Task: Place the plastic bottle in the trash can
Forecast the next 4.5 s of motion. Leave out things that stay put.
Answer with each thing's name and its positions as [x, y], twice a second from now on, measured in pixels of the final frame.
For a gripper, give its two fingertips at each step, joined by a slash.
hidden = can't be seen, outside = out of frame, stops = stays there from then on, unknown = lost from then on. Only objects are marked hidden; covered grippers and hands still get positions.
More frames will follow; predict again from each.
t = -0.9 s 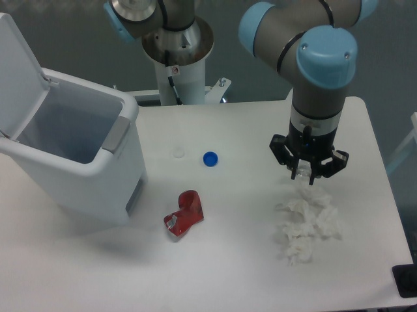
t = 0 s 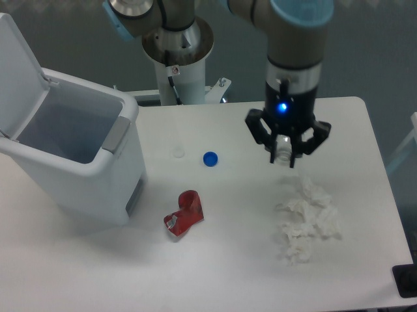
clear plastic bottle: [287, 139] [233, 109] [161, 95] [91, 99] [71, 114] [75, 131] [78, 149] [81, 156] [82, 159] [83, 160]
gripper: [285, 161]/[285, 161] [231, 136]/[231, 136] [153, 102]/[153, 102] [52, 105]/[52, 105] [33, 135]/[33, 135] [37, 157]/[37, 157] [43, 160]/[25, 152] [57, 151]/[6, 127] [204, 177]/[158, 167] [288, 194]/[250, 179]

